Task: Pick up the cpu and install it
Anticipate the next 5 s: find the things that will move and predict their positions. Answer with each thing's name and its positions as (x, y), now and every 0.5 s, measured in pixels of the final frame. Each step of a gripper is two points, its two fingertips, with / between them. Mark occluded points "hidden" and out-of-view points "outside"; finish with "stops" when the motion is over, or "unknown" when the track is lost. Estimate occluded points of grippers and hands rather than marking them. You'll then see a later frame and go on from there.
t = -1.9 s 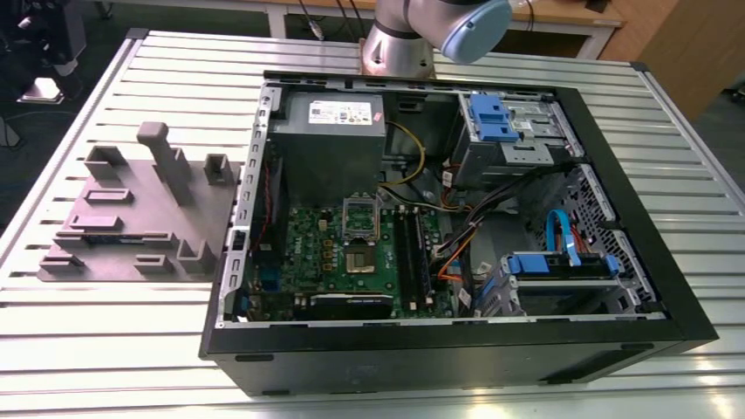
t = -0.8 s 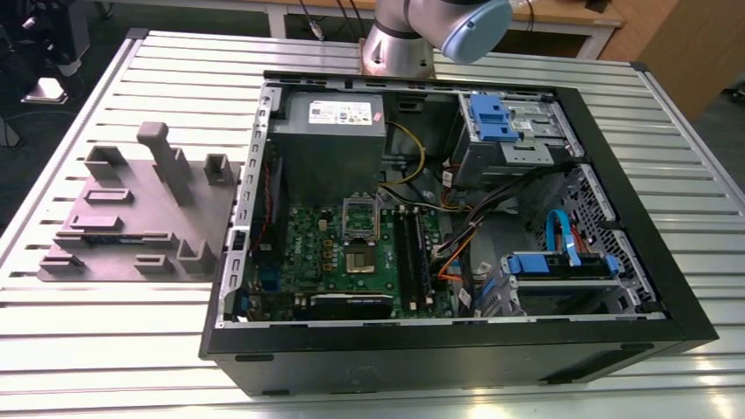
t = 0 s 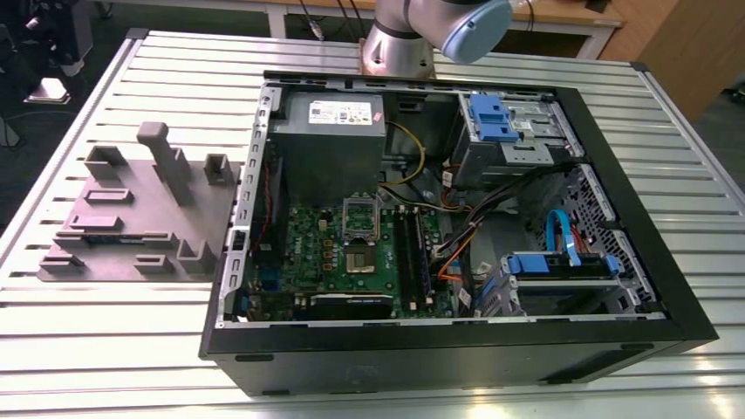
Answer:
square silver CPU: (49, 91) (50, 91) (51, 91) (53, 91) (54, 91) (55, 91) (57, 91) (59, 91) (63, 91) (69, 91) (73, 92)
gripper: (79, 103)/(39, 102) (80, 103)/(41, 102) (82, 103)/(43, 102) (83, 103)/(44, 102) (84, 103)/(45, 102) (86, 103)/(46, 102) (87, 103)/(48, 102) (90, 103)/(50, 102) (93, 103)/(54, 102) (99, 103)/(60, 102) (103, 103)/(65, 102)

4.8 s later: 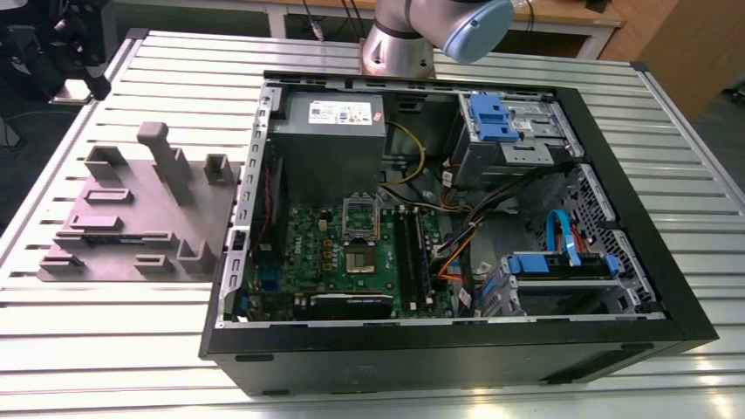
square silver CPU: (72, 92) (75, 92) (78, 92) (79, 92) (81, 92) (82, 92) stops
gripper: (102, 103)/(63, 102) (105, 103)/(66, 102) (108, 103)/(69, 102) (109, 103)/(70, 102) (111, 103)/(72, 102) (111, 103)/(73, 102) (113, 103)/(74, 102) stops

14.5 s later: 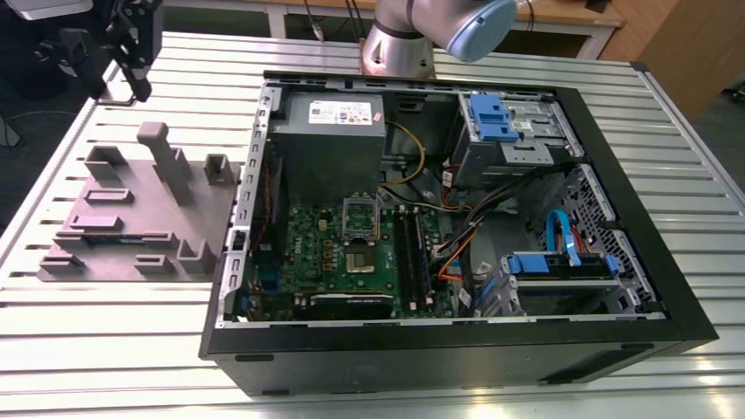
gripper: (144, 104)/(105, 103) (145, 104)/(106, 103) (146, 104)/(107, 103) (147, 104)/(109, 103) (149, 104)/(110, 103) (150, 104)/(112, 103) (151, 104)/(112, 103) (153, 104)/(114, 103) stops

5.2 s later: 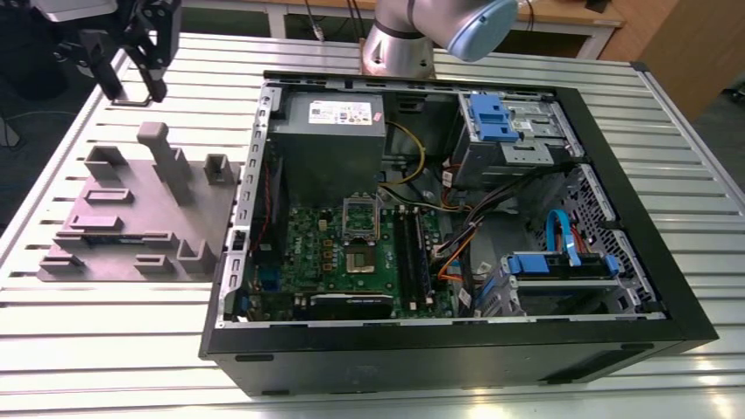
square silver CPU: (129, 93) (131, 93) (134, 93) (136, 93) (138, 93) (140, 93) (143, 93) (145, 93) (148, 93) stops
gripper: (159, 104)/(121, 103) (161, 104)/(123, 103) (163, 104)/(125, 103) (165, 105)/(127, 103) (168, 105)/(130, 103) (170, 105)/(132, 103) (173, 105)/(134, 104) (175, 105)/(137, 104) (177, 105)/(139, 104) stops

